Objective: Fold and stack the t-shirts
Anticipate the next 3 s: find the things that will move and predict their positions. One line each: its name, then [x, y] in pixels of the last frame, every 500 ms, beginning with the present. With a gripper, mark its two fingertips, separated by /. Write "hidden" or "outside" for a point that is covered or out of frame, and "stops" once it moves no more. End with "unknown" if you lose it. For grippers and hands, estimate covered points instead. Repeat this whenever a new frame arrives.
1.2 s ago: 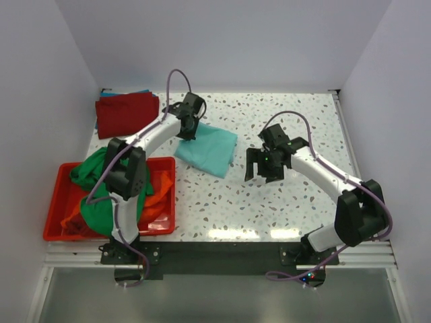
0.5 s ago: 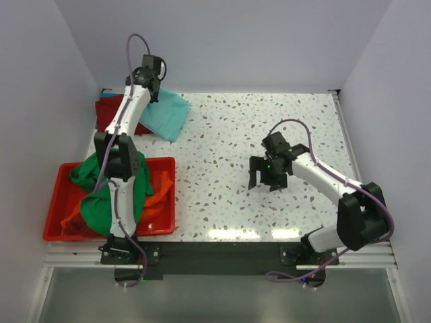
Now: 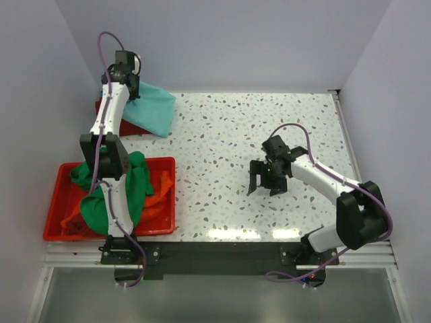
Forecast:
folded teal t-shirt: [149, 108] [135, 104] [133, 106] [132, 109] stops
robot's left gripper: [130, 98]/[130, 98] [114, 96]/[114, 96] [114, 98]/[114, 98] [111, 106]/[111, 106] [93, 123]/[113, 114] [105, 113]/[129, 106] [144, 150]/[169, 148]
robot's right gripper: [250, 193]/[269, 195] [250, 198]/[270, 201] [251, 199]/[270, 202] [251, 198]/[270, 202] [251, 189]/[270, 192] [256, 179]/[277, 181] [260, 165]/[282, 168]

